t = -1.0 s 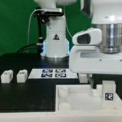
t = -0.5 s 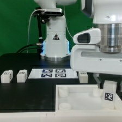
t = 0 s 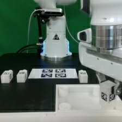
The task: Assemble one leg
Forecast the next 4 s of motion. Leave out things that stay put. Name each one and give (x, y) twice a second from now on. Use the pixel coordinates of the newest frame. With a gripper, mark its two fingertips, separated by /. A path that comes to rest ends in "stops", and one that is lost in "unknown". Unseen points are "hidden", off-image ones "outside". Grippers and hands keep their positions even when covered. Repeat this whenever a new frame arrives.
gripper: (105, 88)/(114, 92) (109, 88)/(112, 93) (106, 85)/(117, 96) (101, 85)/outside (97, 89)/outside (104, 88)/(116, 90) (105, 87)/(113, 92) (109, 87)/(109, 91) (108, 85)/(105, 94)

